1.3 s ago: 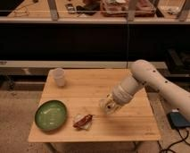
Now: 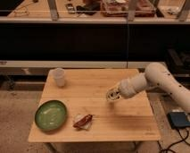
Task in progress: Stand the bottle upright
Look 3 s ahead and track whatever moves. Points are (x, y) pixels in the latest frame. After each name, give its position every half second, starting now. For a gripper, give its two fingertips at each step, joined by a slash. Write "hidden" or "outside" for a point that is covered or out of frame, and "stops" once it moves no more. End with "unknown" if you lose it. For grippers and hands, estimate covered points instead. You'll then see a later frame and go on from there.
small clear bottle: (112, 98) (114, 102) (115, 106) (116, 110) (118, 115) (119, 118) (119, 118)
robot's right gripper: (108, 99)/(106, 94) (108, 97)/(106, 91) (110, 98)/(109, 93) (113, 105)/(112, 99) (117, 114)/(114, 96) (119, 119)/(116, 96) (120, 119)/(116, 96)

